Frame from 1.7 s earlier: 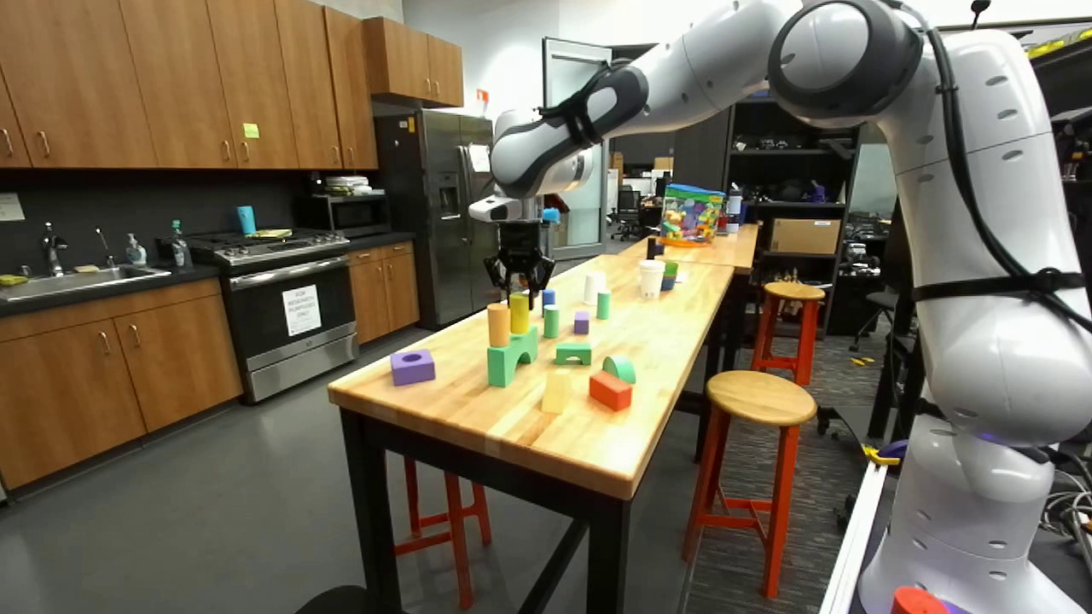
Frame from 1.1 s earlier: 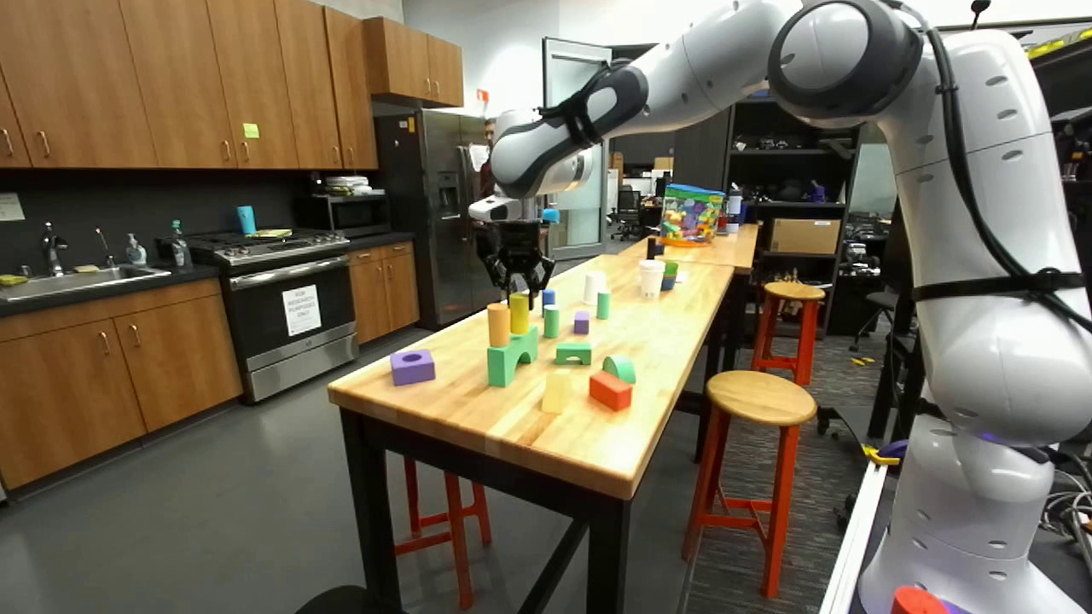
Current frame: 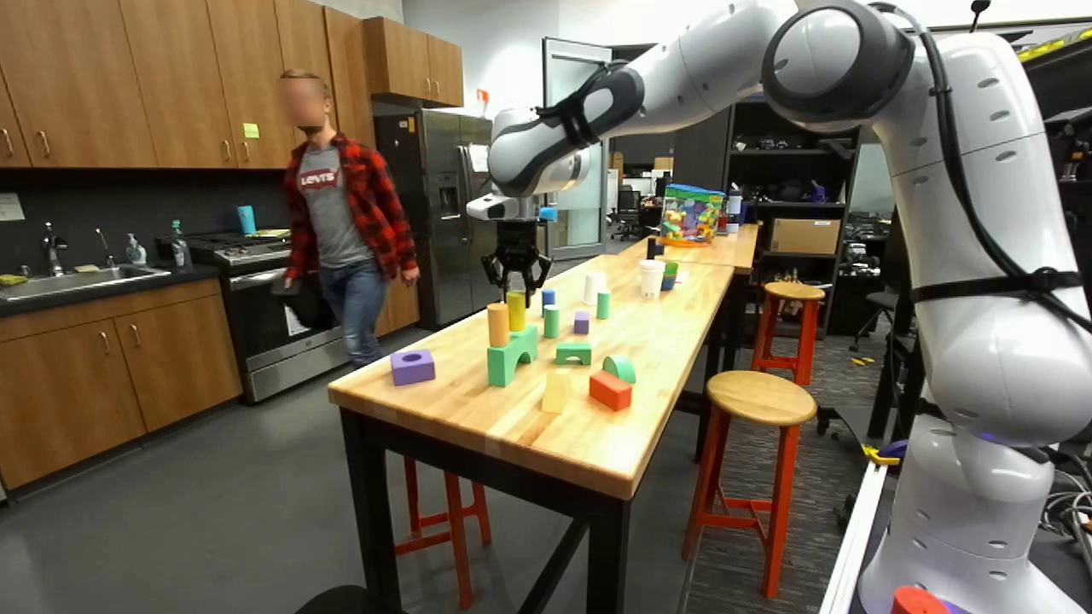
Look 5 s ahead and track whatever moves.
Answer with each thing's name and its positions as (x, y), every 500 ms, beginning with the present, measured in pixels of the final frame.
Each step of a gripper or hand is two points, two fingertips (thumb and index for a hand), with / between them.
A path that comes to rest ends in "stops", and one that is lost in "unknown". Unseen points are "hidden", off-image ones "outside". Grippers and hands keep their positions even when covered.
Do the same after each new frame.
hand on the right: (404, 280)/(409, 285) (67, 341)/(70, 352) outside outside outside outside outside outside outside outside outside

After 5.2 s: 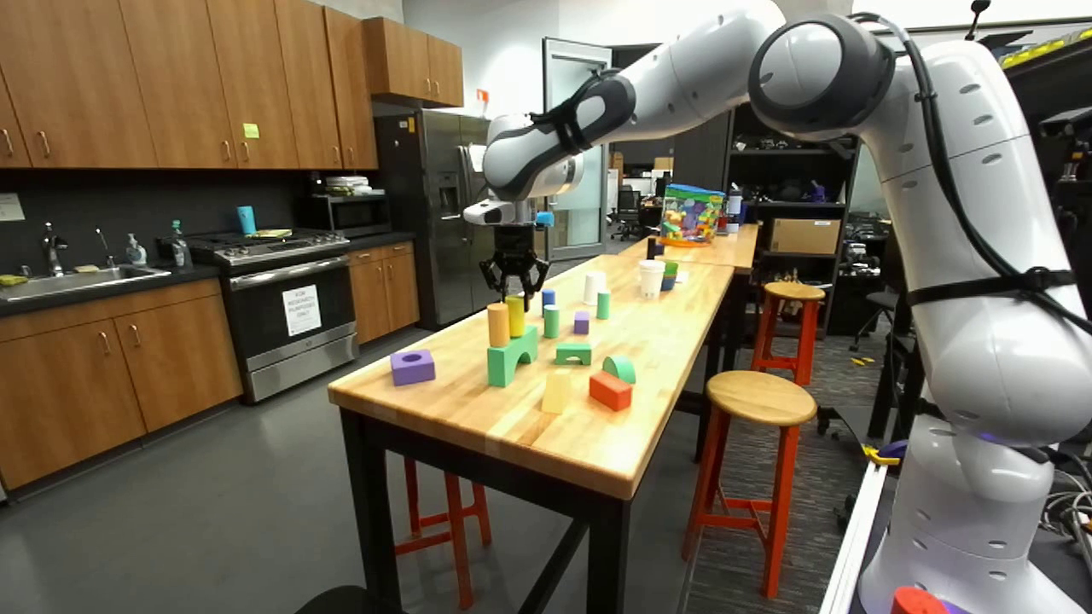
gripper: (508, 310)/(526, 311) (508, 310)/(526, 311) (508, 310)/(526, 311) (500, 312)/(536, 314) (498, 311)/(538, 313) (494, 302)/(536, 305) (485, 236)/(531, 241) (512, 234)/(556, 238) (542, 246)/(580, 254) (539, 247)/(577, 257) (537, 251)/(565, 264)

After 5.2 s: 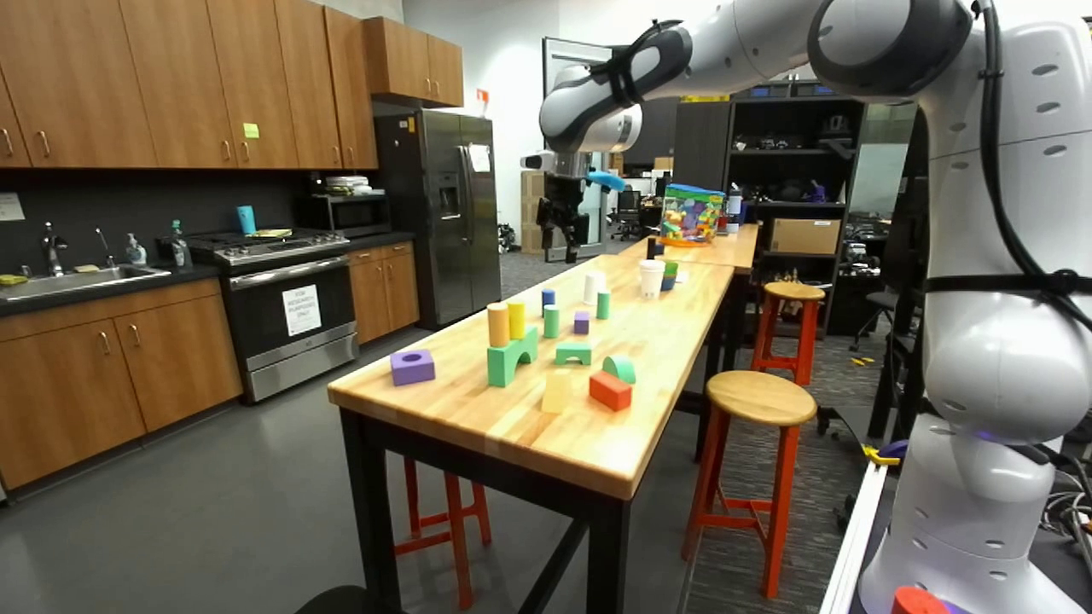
gripper: (547, 250)/(570, 264) (551, 252)/(571, 266) (556, 257)/(561, 271) (565, 256)/(557, 268) (564, 253)/(548, 264) (568, 254)/(541, 262) (569, 259)/(545, 269) (589, 263)/(568, 277) (602, 270)/(583, 286) (608, 260)/(595, 278) (616, 271)/(605, 287)

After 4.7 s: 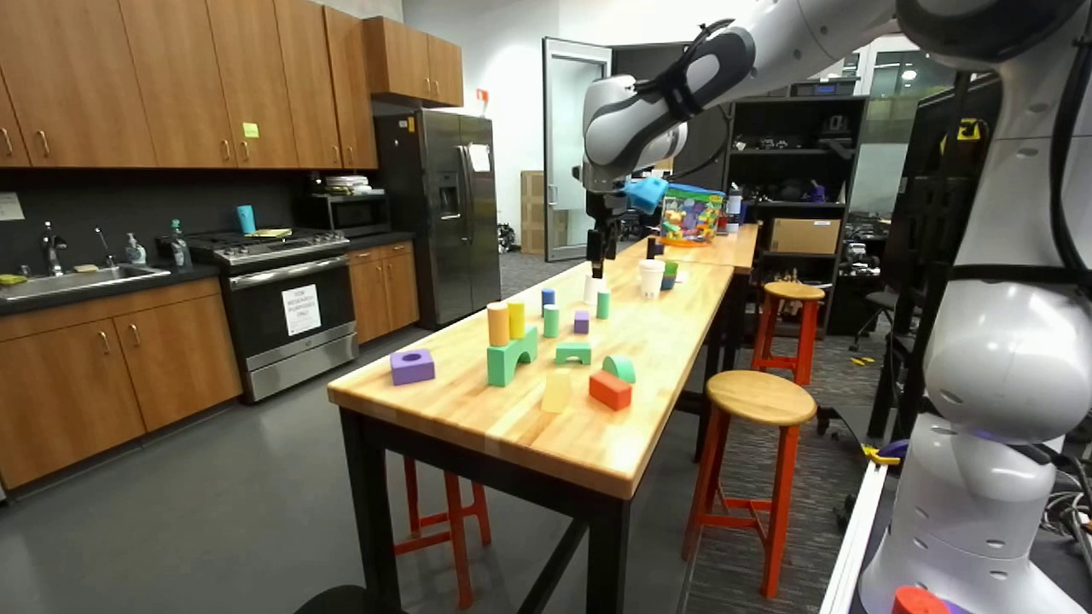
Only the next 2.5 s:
gripper: (610, 262)/(598, 279) (616, 273)/(602, 289) (620, 283)/(601, 296) (624, 285)/(605, 298) (639, 292)/(623, 306) (672, 292)/(659, 309)

